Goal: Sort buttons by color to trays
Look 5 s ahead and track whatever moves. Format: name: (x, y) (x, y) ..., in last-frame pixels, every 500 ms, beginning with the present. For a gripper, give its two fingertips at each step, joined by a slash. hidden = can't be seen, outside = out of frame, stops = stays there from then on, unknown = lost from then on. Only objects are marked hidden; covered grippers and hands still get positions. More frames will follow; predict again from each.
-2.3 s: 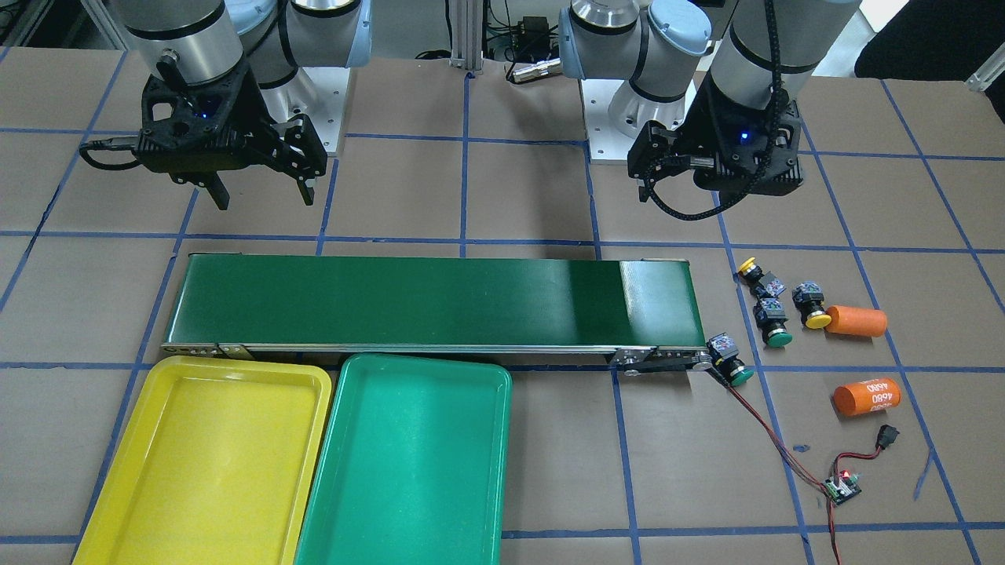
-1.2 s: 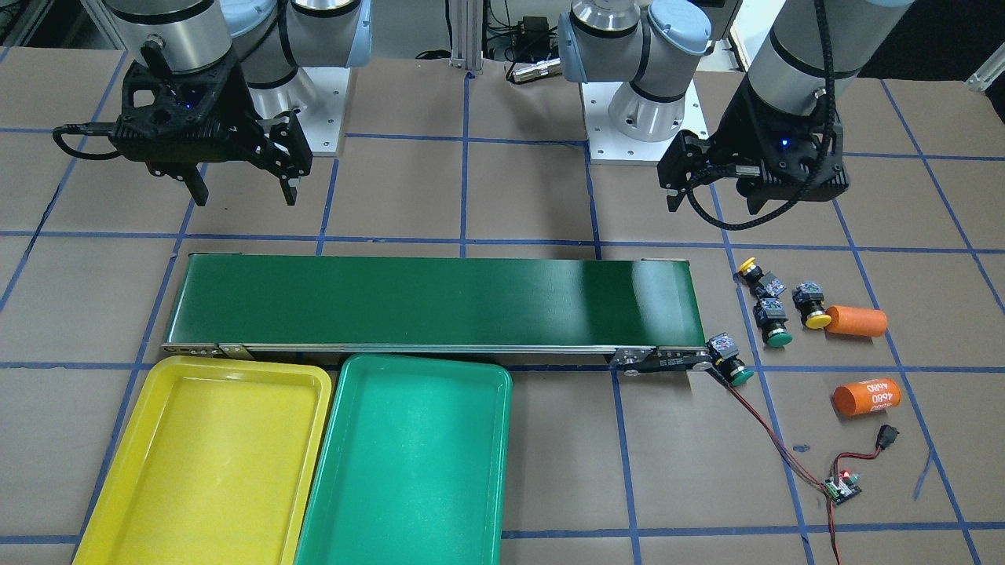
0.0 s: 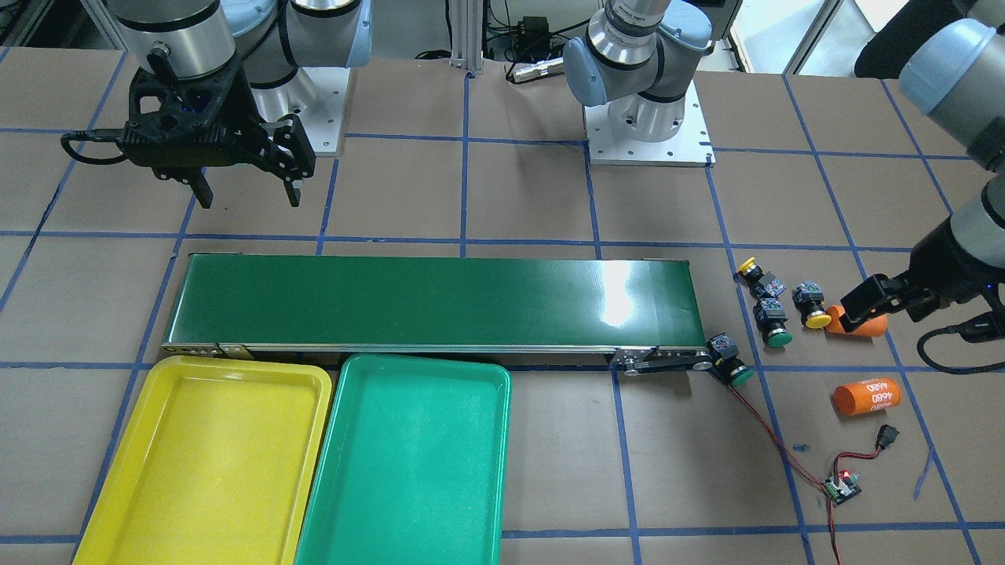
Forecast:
orange cylinder marked 4680: (867, 397) (867, 397) (867, 397) (867, 397) (867, 397) (867, 397) (852, 379) (820, 355) (713, 324) (676, 311) (659, 304)
robot's left gripper: (907, 316)/(845, 326) (929, 355)/(873, 365) (925, 385)/(872, 397) (911, 394)/(861, 407) (902, 397)/(853, 409) (895, 397)/(847, 409) (895, 386)/(849, 396) (845, 360)/(788, 360) (727, 330)/(673, 322) (691, 309)/(641, 302) (697, 301)/(642, 297)

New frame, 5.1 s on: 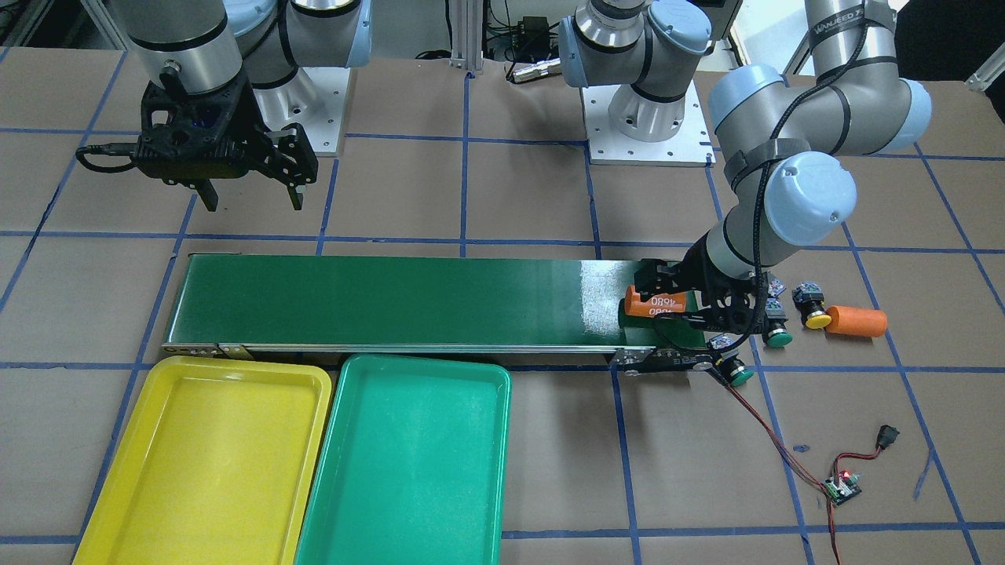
orange cylinder marked 4680: (656, 303) (643, 302) (630, 301) (618, 301) (606, 301) (593, 301) (581, 301) (570, 301) (559, 301) (548, 301) (538, 301)
plain orange cylinder: (856, 322) (856, 322) (856, 322) (856, 322) (856, 322) (856, 322) (856, 322) (856, 322) (854, 312) (851, 302) (770, 304)
robot's left gripper: (701, 300)/(646, 296) (802, 289)/(744, 291) (893, 291)/(837, 289) (899, 314)/(843, 308) (892, 318)/(839, 312) (888, 320)/(837, 314) (881, 325)/(831, 319) (880, 327)/(833, 320) (896, 322)/(848, 316) (882, 305)/(827, 302) (768, 312)/(716, 312)

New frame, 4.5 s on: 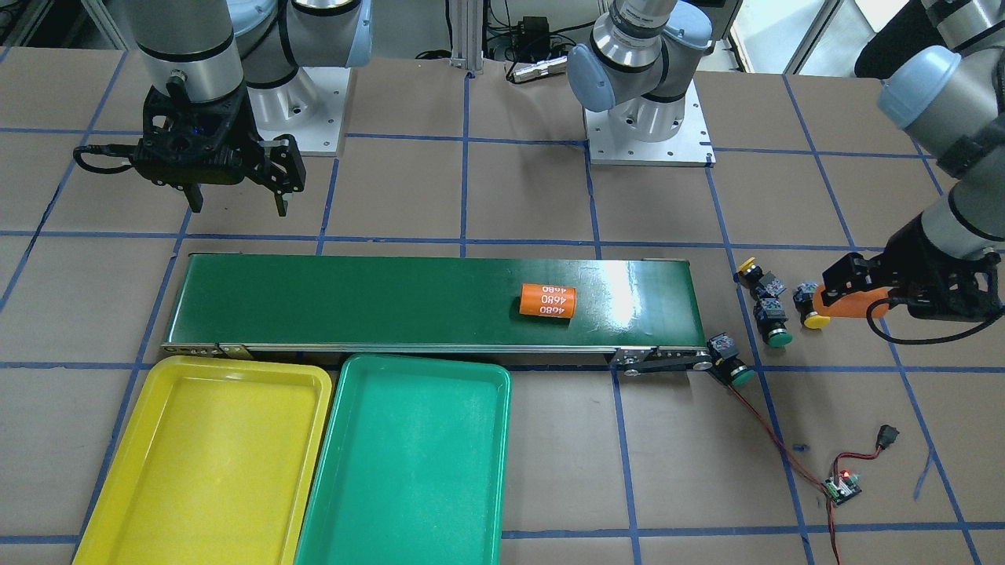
orange cylinder marked 4680: (548, 301) (537, 301) (527, 301) (515, 301) (503, 301) (491, 301) (479, 300) (468, 300) (456, 300) (444, 300) (432, 300)
plain orange cylinder: (851, 301) (767, 304) (688, 306) (667, 301) (650, 298) (638, 298) (627, 298) (615, 298) (604, 298) (593, 297) (581, 297)
robot's left gripper: (877, 305)/(823, 302) (765, 312)/(712, 312) (711, 306)/(662, 305) (695, 294)/(647, 294) (726, 289)/(670, 292) (728, 268)/(671, 271) (728, 264)/(671, 267) (722, 249)/(665, 251) (744, 231)/(684, 233) (827, 234)/(776, 244) (873, 270)/(823, 277)

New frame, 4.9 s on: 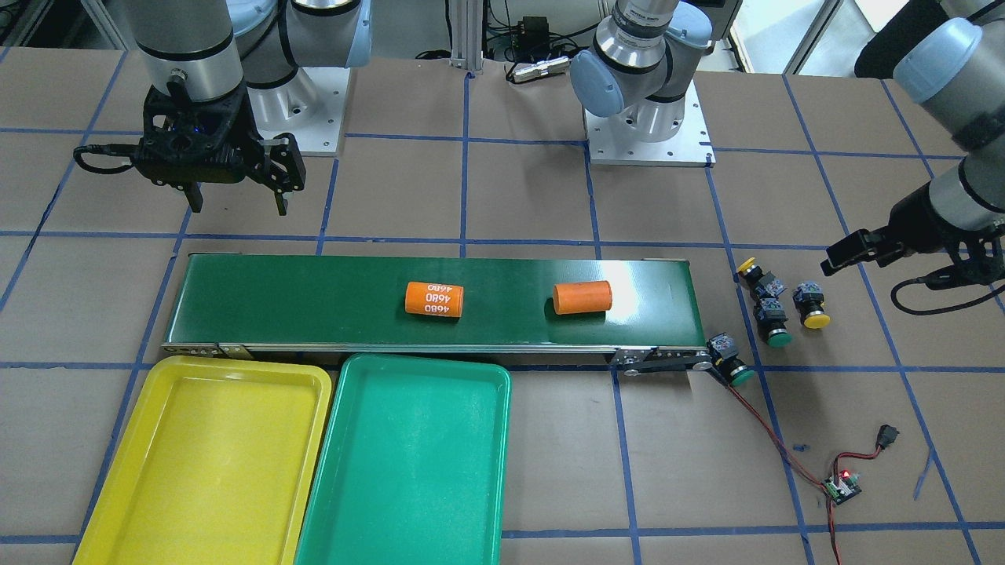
orange cylinder marked 4680: (433, 300) (422, 300) (409, 300) (396, 300) (384, 299) (373, 298) (361, 298) (349, 298) (337, 298) (324, 298) (312, 298)
plain orange cylinder: (583, 297) (570, 297) (558, 297) (547, 297) (535, 297) (524, 297) (512, 297) (501, 297) (489, 297) (477, 297) (464, 297)
yellow push button: (812, 306) (812, 306) (812, 306) (814, 306) (829, 299) (849, 289) (803, 292) (740, 298) (679, 305) (666, 307) (652, 309)
robot's left gripper: (874, 264)/(824, 271) (858, 294)/(807, 297) (849, 307)/(801, 310) (845, 308)/(799, 312) (829, 307)/(813, 308) (862, 295)/(842, 295) (792, 304)/(771, 303) (696, 305)/(677, 305) (687, 309)/(667, 308) (704, 305)/(656, 304) (802, 314)/(744, 318)

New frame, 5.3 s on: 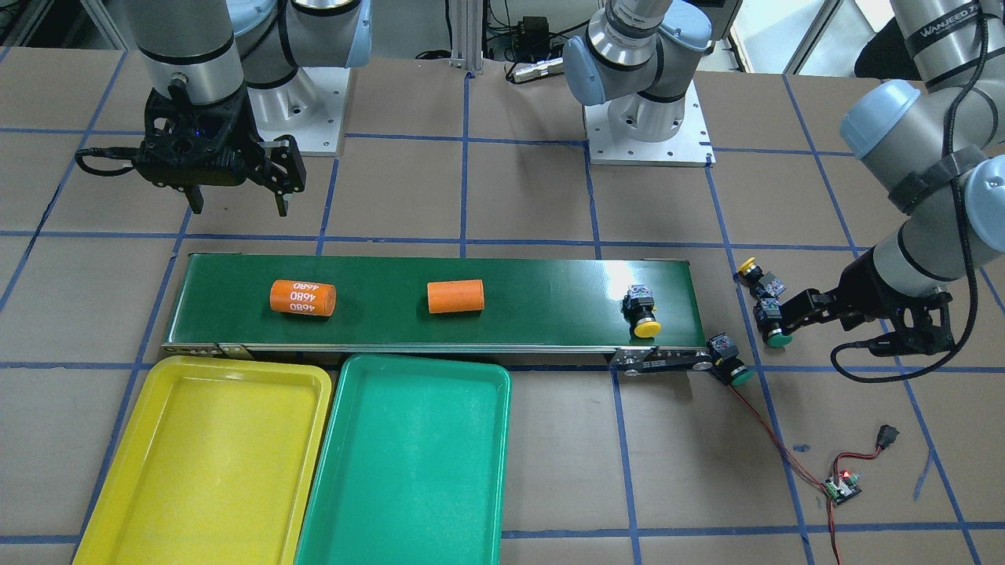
orange cylinder marked 4680: (303, 298) (290, 297) (275, 297) (263, 297) (251, 297) (237, 297) (225, 297) (213, 297) (202, 296) (189, 295) (177, 295)
plain orange cylinder: (455, 297) (443, 296) (429, 295) (417, 295) (405, 295) (392, 295) (380, 295) (369, 295) (357, 295) (346, 295) (334, 295)
yellow push button: (642, 311) (631, 311) (618, 311) (605, 311) (593, 311) (582, 311) (570, 311) (559, 311) (549, 311) (538, 311) (526, 310)
green push button: (729, 359) (729, 359) (729, 359) (733, 358) (741, 355) (766, 348) (758, 333) (712, 315) (674, 309) (669, 313) (660, 315)
robot's left gripper: (838, 325)/(782, 329) (800, 336)/(755, 351) (774, 343)/(735, 360) (753, 344)/(716, 360) (744, 347)/(717, 360) (758, 348)/(740, 355) (777, 329)/(754, 332) (707, 313)/(681, 310) (679, 301)/(655, 297) (683, 311)/(654, 306) (731, 312)/(673, 305)
robot's right gripper: (281, 213)/(203, 210) (281, 213)/(203, 210) (281, 213)/(204, 210) (281, 213)/(204, 210) (281, 213)/(204, 210) (281, 212)/(204, 209) (299, 214)/(223, 215) stops

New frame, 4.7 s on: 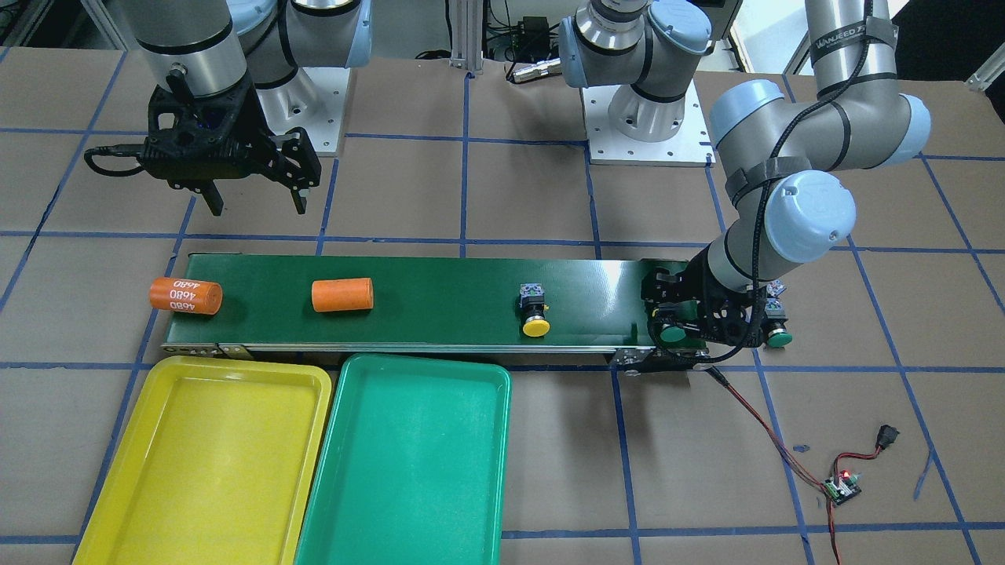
orange cylinder marked 4680: (185, 295) (172, 295) (135, 291) (117, 296) (110, 300) stops
plain orange cylinder: (342, 295) (331, 295) (318, 294) (305, 293) (293, 293) (282, 293) (270, 293) (259, 293) (246, 292) (234, 292) (221, 292)
yellow push button: (534, 311) (522, 309) (511, 309) (499, 309) (487, 309) (475, 309) (464, 309) (452, 309) (441, 309) (418, 315) (384, 325)
green push button: (667, 314) (656, 315) (644, 314) (633, 314) (622, 314) (611, 314) (600, 314) (589, 314) (577, 314) (565, 314) (553, 314)
green push button: (773, 323) (773, 323) (773, 323) (773, 323) (768, 321) (756, 314) (745, 308) (726, 304) (698, 303) (679, 304) (667, 305)
robot's left gripper: (694, 311)/(651, 304) (766, 312)/(706, 309) (827, 319)/(769, 313) (813, 328)/(759, 318) (795, 330)/(753, 321) (788, 323)/(770, 320) (793, 312)/(773, 309) (721, 312)/(701, 309) (697, 308)/(678, 305) (693, 309)/(674, 306) (720, 309)/(667, 302)
robot's right gripper: (300, 211)/(223, 212) (299, 213)/(223, 213) (302, 228)/(227, 228) (325, 248)/(252, 247) (390, 265)/(320, 264) (451, 282)/(387, 281) (471, 305)/(415, 306) (468, 306)/(417, 308) (460, 305)/(415, 308) (447, 307)/(422, 309) (424, 317)/(397, 319)

